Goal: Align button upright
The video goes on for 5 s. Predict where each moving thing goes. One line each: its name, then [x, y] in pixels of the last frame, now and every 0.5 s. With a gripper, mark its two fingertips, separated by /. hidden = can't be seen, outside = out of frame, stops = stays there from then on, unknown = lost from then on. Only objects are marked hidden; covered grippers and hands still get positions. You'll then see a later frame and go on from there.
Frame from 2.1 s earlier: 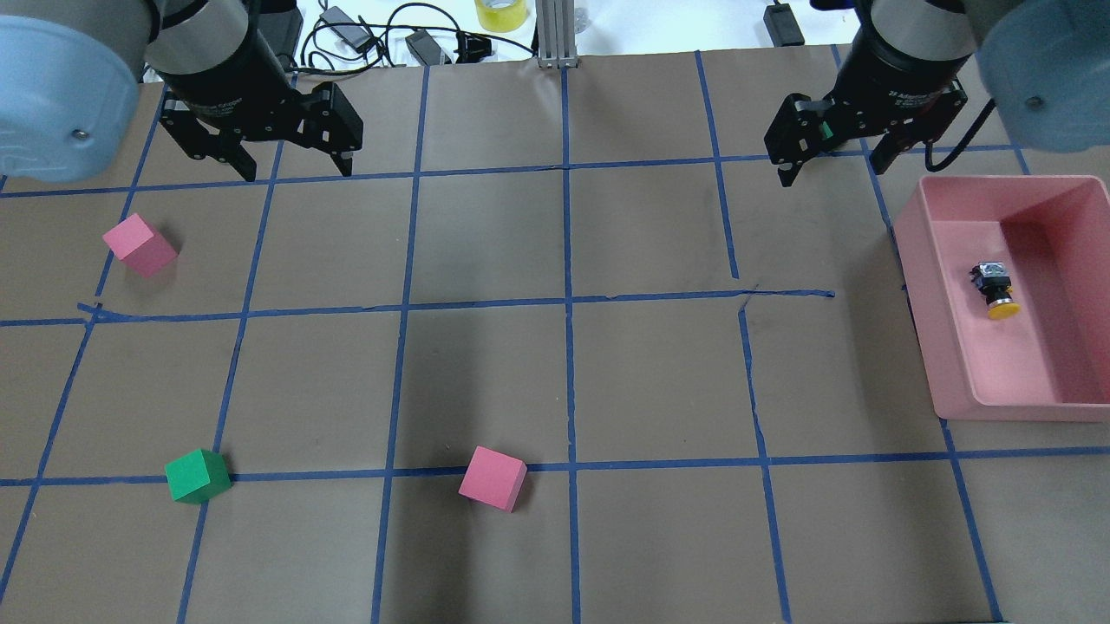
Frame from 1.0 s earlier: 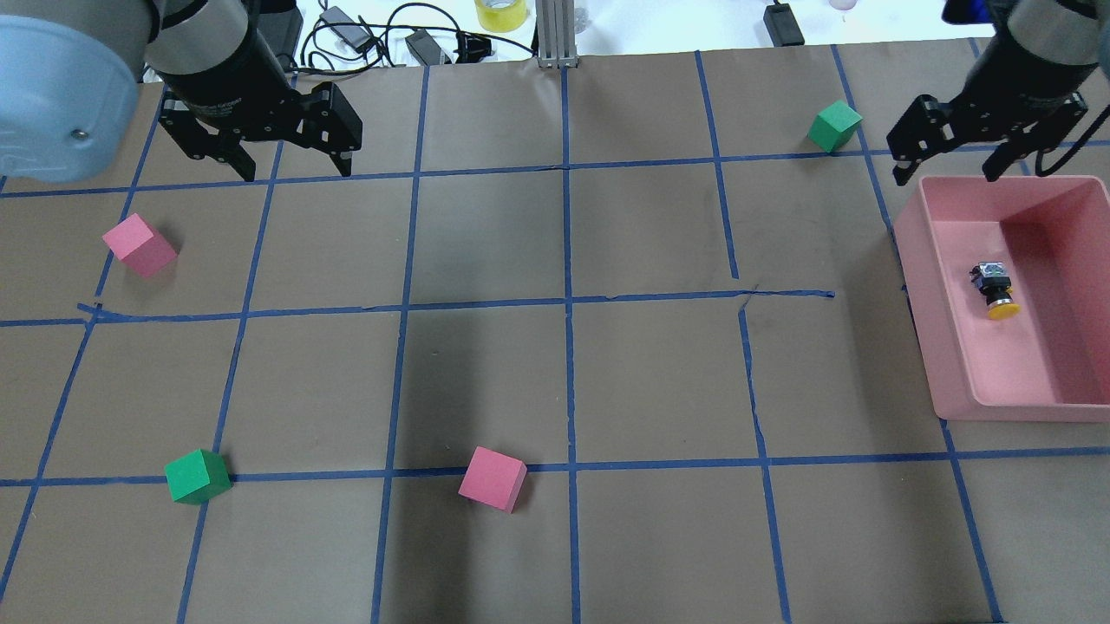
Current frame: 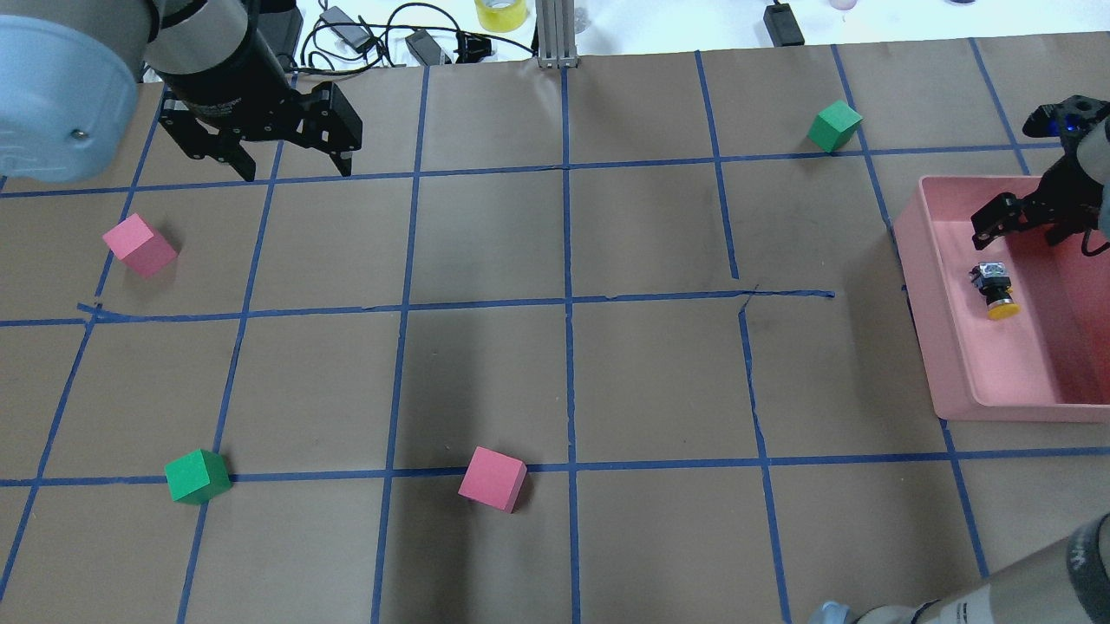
yellow-capped black push button: [994, 289] [994, 289] [994, 289] [994, 289] [994, 289] [995, 288] [1004, 274] [1024, 223] [880, 206] [735, 196] [613, 242]
robot's right gripper: [982, 240]/[1051, 237] [979, 253]/[1045, 251] [973, 256]/[1037, 254] [966, 260]/[1029, 257] [961, 270]/[1022, 269] [969, 272]/[1007, 271] [983, 260]/[1010, 259] [1003, 197]/[1033, 194] [908, 148]/[938, 143] [716, 172]/[746, 172] [589, 224]/[617, 225]

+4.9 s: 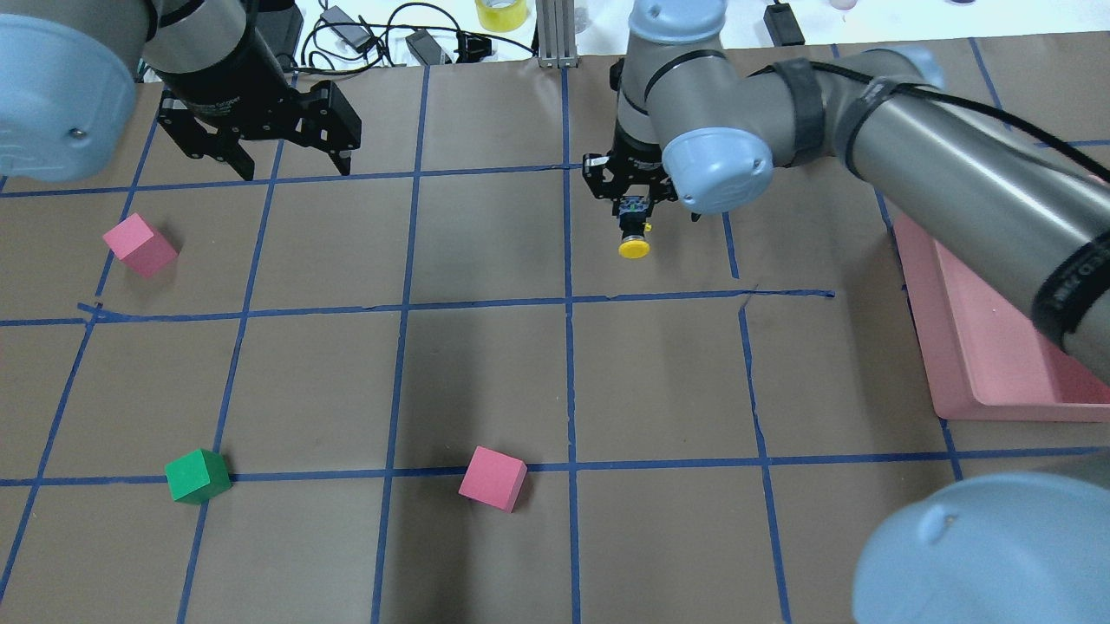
yellow-capped black push button: [633, 229] [561, 276] [552, 293] [555, 299] stops
robot's right gripper: [618, 209]/[646, 210] [543, 256]/[570, 257] [538, 277]/[564, 277] [541, 282]/[567, 281] [543, 283]/[569, 282] [540, 277]/[573, 274] [588, 218]/[648, 214] [709, 171]/[792, 170] [748, 145]/[845, 143] [754, 156]/[850, 153] [753, 160]/[849, 157]

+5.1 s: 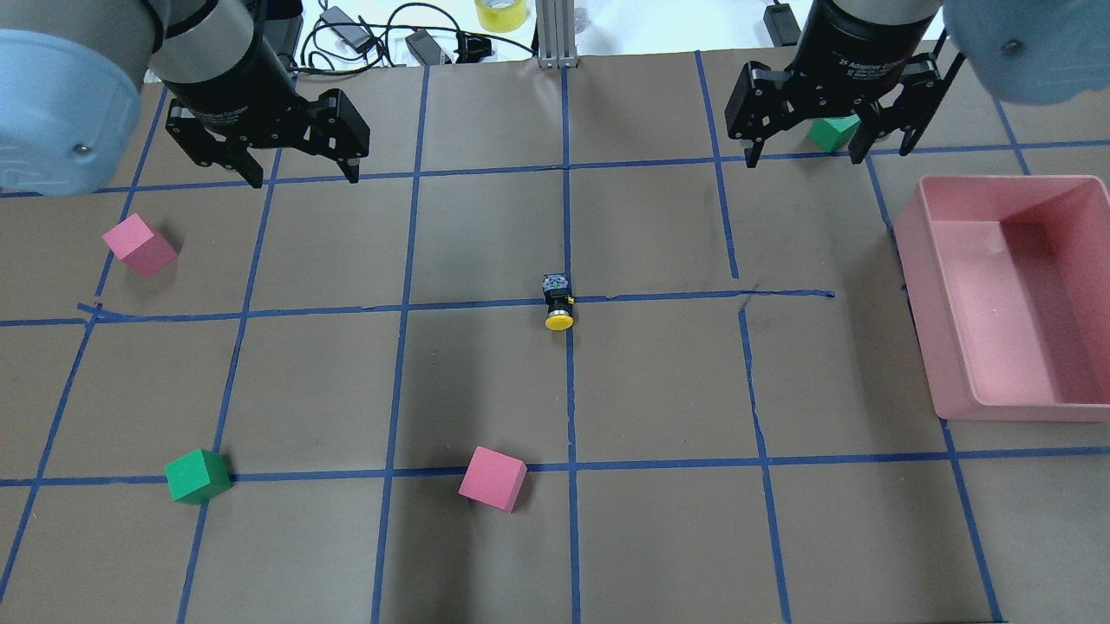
yellow-capped black push button: [557, 302] [557, 302] [557, 302] [557, 302] [557, 302] hidden [557, 298] [558, 293] hidden [555, 270] [564, 275]
robot's left gripper: [263, 182]/[351, 177] [326, 221]/[407, 213] [414, 271]/[485, 254] [462, 292]/[526, 272] [503, 295]/[564, 281] [527, 301]/[587, 298] [536, 307]/[579, 308] [540, 284]/[561, 285] [526, 253]/[549, 253] [537, 269]/[559, 261] [569, 286]/[581, 267]

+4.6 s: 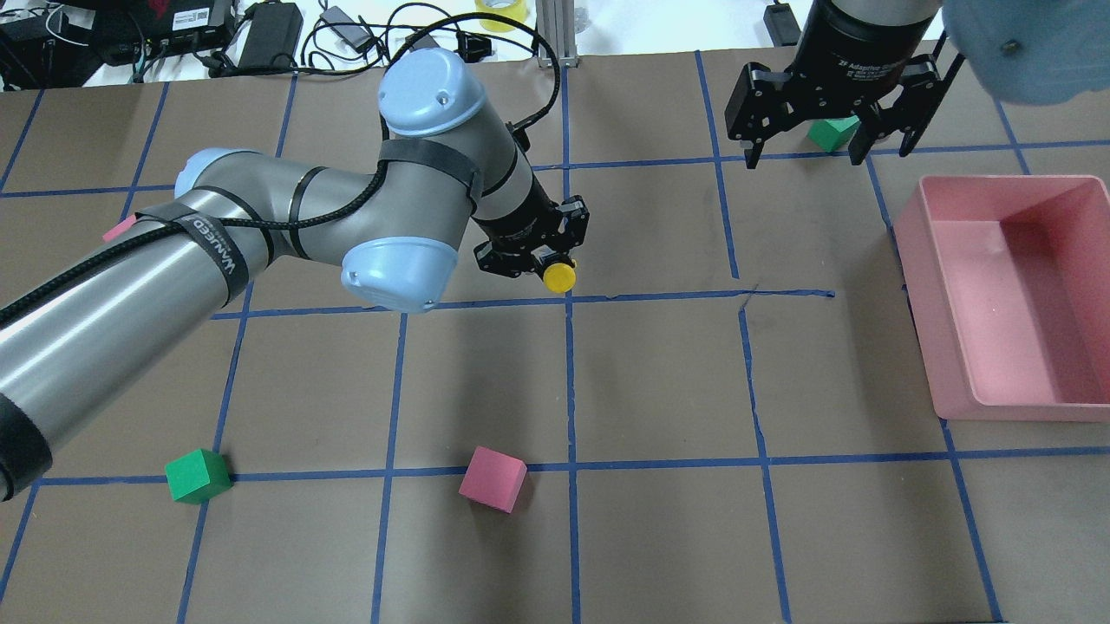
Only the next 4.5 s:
yellow-capped black push button: [555, 270] [566, 276] [576, 281] [576, 289] stops
robot's left gripper: [544, 272]/[565, 261] [572, 290]/[583, 271] [567, 292]/[575, 272] [571, 297]/[579, 277] [566, 302]/[575, 283] [547, 303]/[567, 262] [509, 238]/[548, 183] [409, 206]/[478, 178] [320, 159]/[406, 154] [300, 183]/[389, 180]

